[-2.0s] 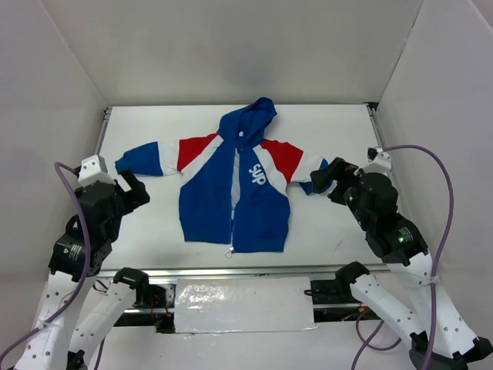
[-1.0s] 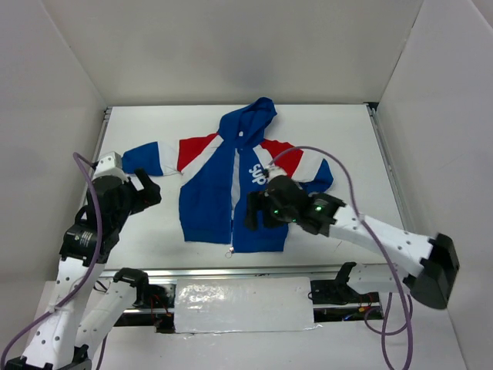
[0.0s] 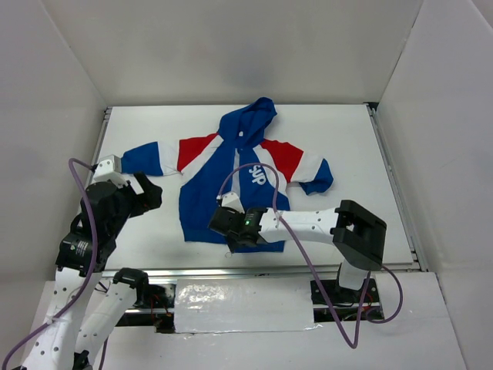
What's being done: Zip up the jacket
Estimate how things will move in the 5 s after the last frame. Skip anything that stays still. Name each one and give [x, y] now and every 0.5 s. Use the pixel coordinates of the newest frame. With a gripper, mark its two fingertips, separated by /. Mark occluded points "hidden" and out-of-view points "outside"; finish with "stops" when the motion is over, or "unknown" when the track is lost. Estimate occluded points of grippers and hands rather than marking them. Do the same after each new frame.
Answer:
robot's left gripper: [133, 195]/[160, 188] [135, 195]/[162, 188] [136, 195]/[163, 188] [138, 194]/[164, 188] [138, 194]/[164, 188] [138, 194]/[164, 188] [172, 198]/[193, 196] [213, 225]/[226, 223] [206, 227]/[219, 223] [198, 220]/[214, 218] [195, 223]/[213, 221]
robot's right gripper: [235, 242]/[247, 236] [233, 249]/[245, 243] [235, 250]/[246, 244] [235, 250]/[246, 245] [238, 247]/[238, 247] [239, 248]/[239, 248] [246, 239]/[246, 239] [244, 248]/[244, 248] [236, 254]/[246, 251] [233, 247]/[246, 245] [236, 249]/[248, 247]

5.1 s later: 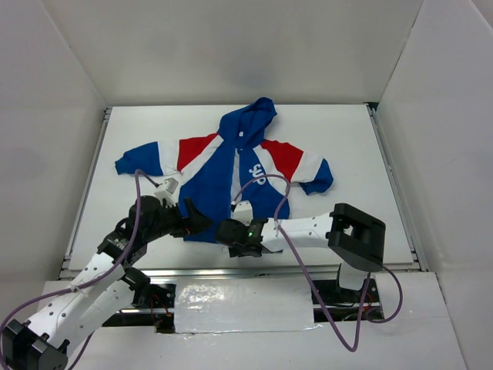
robot's left gripper: [195, 223]/[213, 221] [195, 222]/[212, 222] [201, 227]/[215, 227] [218, 231]/[227, 233] [232, 234]/[238, 236] [241, 232]/[241, 232] [245, 232]/[245, 232] [247, 235]/[247, 235] [239, 230]/[248, 234] [216, 227]/[231, 227] [207, 234]/[221, 235]
robot's right gripper: [236, 249]/[248, 247] [236, 244]/[239, 244] [245, 249]/[245, 249] [244, 237]/[244, 237] [244, 237]/[244, 237] [246, 240]/[246, 240] [245, 242]/[247, 242] [247, 243]/[247, 243] [252, 240]/[252, 240] [253, 256]/[253, 256] [250, 253]/[250, 253]

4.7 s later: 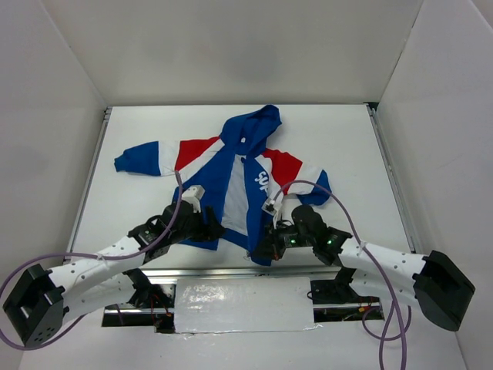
robot's left gripper: [210, 230]/[225, 230] [206, 237]/[221, 237] [204, 236]/[218, 237] [204, 238]/[218, 241] [203, 240]/[216, 242] [204, 240]/[217, 242] [205, 242]/[215, 244] [213, 241]/[218, 242] [224, 243]/[224, 243] [230, 228]/[230, 228] [228, 221]/[228, 221]
robot's right gripper: [251, 255]/[251, 255] [251, 255]/[251, 255] [253, 252]/[253, 252] [253, 251]/[253, 251] [253, 251]/[253, 251] [253, 252]/[253, 252] [254, 253]/[254, 253] [254, 253]/[254, 253] [249, 250]/[249, 250] [240, 245]/[240, 245] [238, 243]/[238, 243]

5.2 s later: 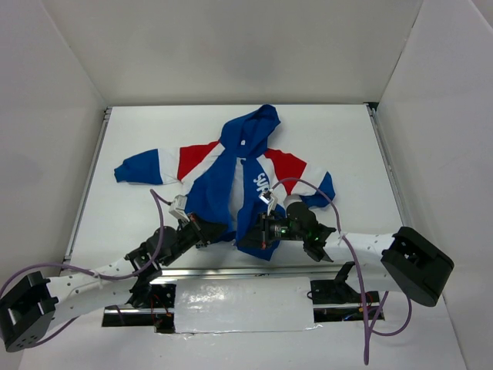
robot's left gripper: [226, 224]/[226, 224] [226, 225]/[226, 225] [226, 227]/[226, 227] [225, 229]/[225, 229] [225, 231]/[225, 231] [225, 231]/[225, 231] [225, 232]/[225, 232] [225, 232]/[225, 232] [225, 235]/[225, 235] [226, 237]/[226, 237] [227, 243]/[227, 243]

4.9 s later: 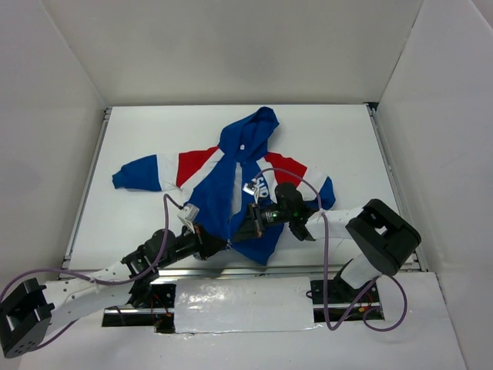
robot's left gripper: [228, 242]/[228, 242] [226, 243]/[226, 243] [226, 243]/[226, 243] [228, 244]/[228, 244] [231, 244]/[231, 244] [231, 244]/[231, 244] [234, 245]/[234, 245] [232, 241]/[232, 241] [232, 241]/[232, 241] [235, 246]/[235, 246] [236, 248]/[236, 248]
robot's right gripper: [231, 239]/[231, 239] [235, 242]/[235, 242] [235, 243]/[235, 243] [234, 241]/[234, 241] [236, 238]/[236, 238] [238, 240]/[238, 240] [240, 237]/[240, 237] [242, 234]/[242, 234] [242, 237]/[242, 237] [244, 244]/[244, 244] [245, 246]/[245, 246]

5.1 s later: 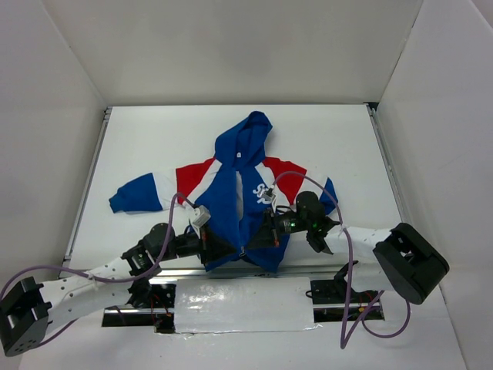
robot's left gripper: [236, 249]/[236, 249] [237, 252]/[237, 252] [237, 255]/[237, 255] [240, 252]/[240, 252] [243, 243]/[243, 243] [245, 240]/[245, 240] [245, 240]/[245, 240] [236, 240]/[236, 240] [231, 239]/[231, 239] [234, 241]/[234, 241] [235, 239]/[235, 239]
robot's right gripper: [245, 246]/[245, 246] [246, 252]/[246, 252] [245, 255]/[245, 255] [242, 244]/[242, 244] [249, 233]/[249, 233] [252, 229]/[252, 229] [248, 232]/[248, 232] [246, 239]/[246, 239] [238, 228]/[241, 228] [234, 234]/[244, 232] [240, 251]/[249, 249]

